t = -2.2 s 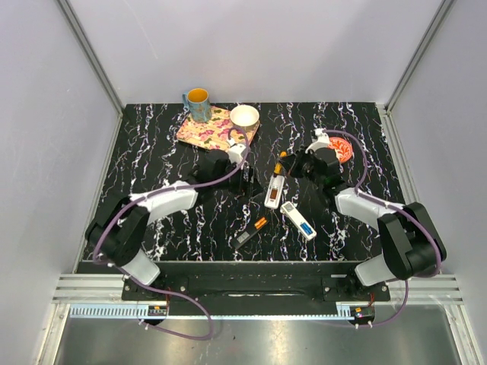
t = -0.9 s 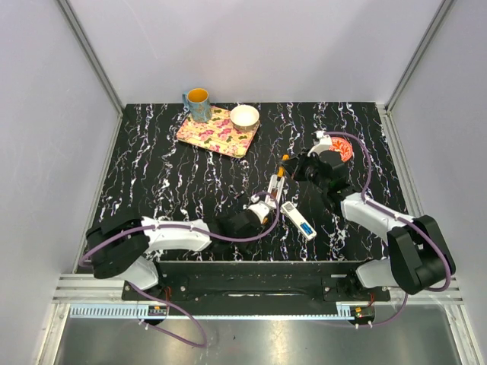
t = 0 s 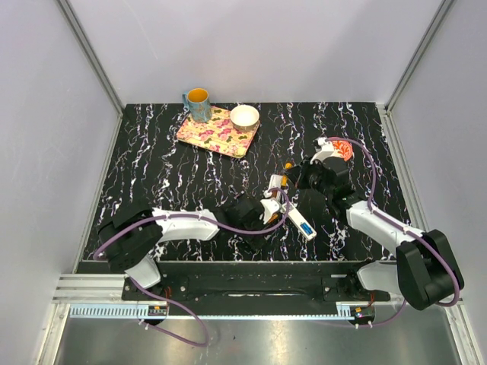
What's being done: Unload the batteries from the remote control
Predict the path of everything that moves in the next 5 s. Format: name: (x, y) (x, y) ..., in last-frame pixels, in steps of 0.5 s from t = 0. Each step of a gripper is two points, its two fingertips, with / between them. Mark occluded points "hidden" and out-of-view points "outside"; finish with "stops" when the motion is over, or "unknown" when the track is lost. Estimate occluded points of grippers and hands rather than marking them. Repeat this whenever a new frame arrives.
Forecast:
orange-handled screwdriver: (285, 179) (276, 192) (281, 192) (283, 194) (283, 194) (283, 192) (283, 191) (280, 192) stops
robot's left gripper: (249, 222)/(263, 240) (242, 222)/(256, 236) (245, 225)/(256, 235) (247, 228)/(254, 235) (247, 228)/(254, 232) (246, 227)/(262, 237) stops
robot's right gripper: (286, 172)/(286, 172) (275, 184)/(275, 184) (283, 183)/(283, 183) (284, 185)/(284, 185) (284, 185)/(284, 185) (284, 183)/(284, 183) (284, 182)/(284, 182) (281, 184)/(281, 184) stops

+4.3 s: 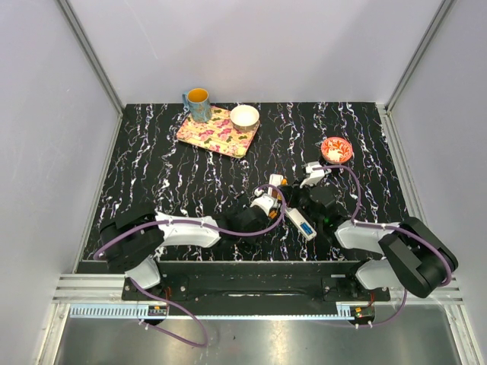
robot's right gripper: (282, 186)/(282, 186) (280, 186)/(280, 186) (278, 185)/(278, 185) (271, 190)/(271, 190) (287, 180)/(287, 180) (286, 182)/(286, 182) (284, 184)/(284, 184) (285, 181)/(285, 181) (288, 184)/(288, 184) (286, 184)/(286, 184) (283, 183)/(283, 183)

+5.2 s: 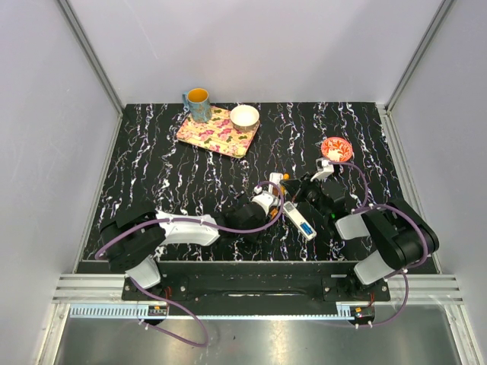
robot's left gripper: (255, 227)/(263, 233) (255, 227)/(263, 233) (259, 225)/(267, 230) (260, 225)/(268, 230) (242, 228)/(261, 239) (239, 218)/(257, 228) (242, 222)/(259, 233) stops
robot's right gripper: (282, 182)/(282, 182) (282, 181)/(282, 181) (275, 186)/(275, 186) (275, 190)/(275, 190) (281, 182)/(281, 182) (290, 184)/(290, 184) (293, 184)/(293, 184) (291, 181)/(291, 181) (288, 182)/(288, 182) (285, 183)/(285, 183) (282, 182)/(282, 182)

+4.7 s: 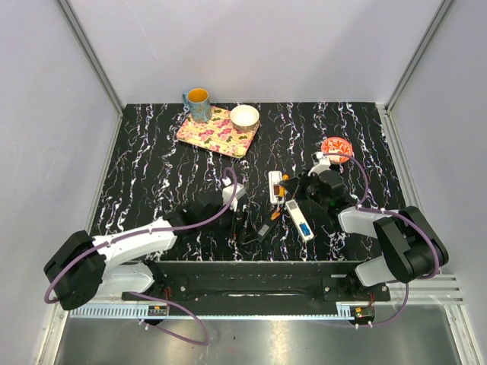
orange-handled screwdriver: (282, 191) (283, 190) (284, 190) (283, 190) (280, 192) (277, 192) (281, 188) (285, 186) (287, 188) (281, 191) (272, 194)
orange battery: (274, 215) (274, 214) (275, 213) (272, 212) (266, 211) (255, 197) (244, 180) (237, 169) (232, 162) stops
orange battery: (276, 216) (276, 216) (276, 215) (276, 215) (276, 213) (276, 213) (276, 213) hidden hidden hidden (265, 216)
robot's left gripper: (241, 226)/(258, 235) (241, 225)/(258, 235) (241, 225)/(258, 234) (241, 225)/(258, 234) (240, 225)/(257, 234) (239, 224)/(256, 232) (248, 217)/(265, 225) (263, 226)/(277, 235) (267, 233)/(280, 240) (256, 216)/(263, 217) (258, 217)/(263, 217)
robot's right gripper: (283, 183)/(283, 183) (283, 181)/(283, 181) (286, 181)/(286, 181) (286, 185)/(286, 185) (283, 186)/(283, 186) (277, 186)/(277, 186) (281, 179)/(281, 179) (292, 177)/(292, 177) (290, 179)/(290, 179) (278, 183)/(278, 183) (273, 186)/(273, 186)

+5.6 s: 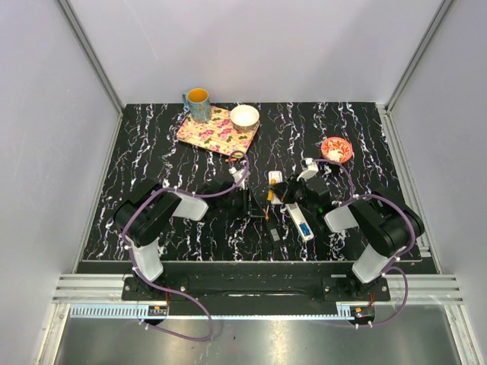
orange-handled screwdriver: (270, 195) (269, 194) (270, 185) (278, 180) (293, 188) (308, 196) (310, 199) (320, 193) (326, 189) (320, 187) (306, 185)
white remote with blue batteries: (300, 221) (300, 221) (300, 221) (300, 221) (300, 221) (300, 221) (300, 220) (301, 220) (301, 219) (296, 215) (287, 210)
robot's left gripper: (261, 215)/(265, 214) (261, 214)/(266, 214) (250, 209)/(262, 208) (254, 203)/(270, 208) (280, 210)/(296, 217) (284, 211)/(299, 216) (293, 205)/(308, 209) (300, 208)/(314, 213) (288, 226)/(304, 240) (286, 225)/(295, 233) (265, 214)/(275, 222)
robot's right gripper: (271, 187)/(271, 187) (270, 187)/(270, 187) (269, 183)/(269, 183) (288, 158)/(288, 158) (310, 177)/(310, 177) (313, 189)/(313, 189) (312, 192)/(312, 192) (331, 185)/(331, 185) (332, 181)/(332, 181) (327, 179)/(327, 179) (307, 179)/(307, 179)

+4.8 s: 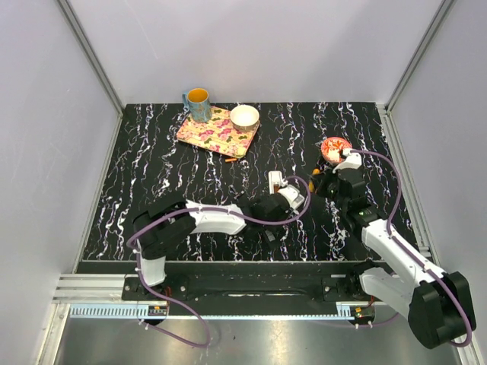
orange-handled screwdriver: (311, 186) (296, 184) (289, 182) (282, 184) (283, 188) (286, 189) (285, 189) (284, 189) (285, 186) (280, 191) (290, 186)
orange battery: hidden hidden (194, 243) (188, 246) (182, 249) stops
robot's left gripper: (272, 217)/(279, 223) (257, 213)/(274, 228) (250, 214)/(267, 227) (256, 213)/(271, 224) (261, 212)/(273, 221) (265, 215)/(272, 221) stops
robot's right gripper: (314, 178)/(314, 178) (298, 176)/(298, 176) (289, 174)/(289, 174) (282, 178)/(282, 178) (287, 181)/(287, 181) (288, 182)/(288, 182) (286, 181)/(286, 181) (285, 182)/(285, 182) (285, 179)/(285, 179) (280, 185)/(280, 185) (296, 175)/(296, 175)

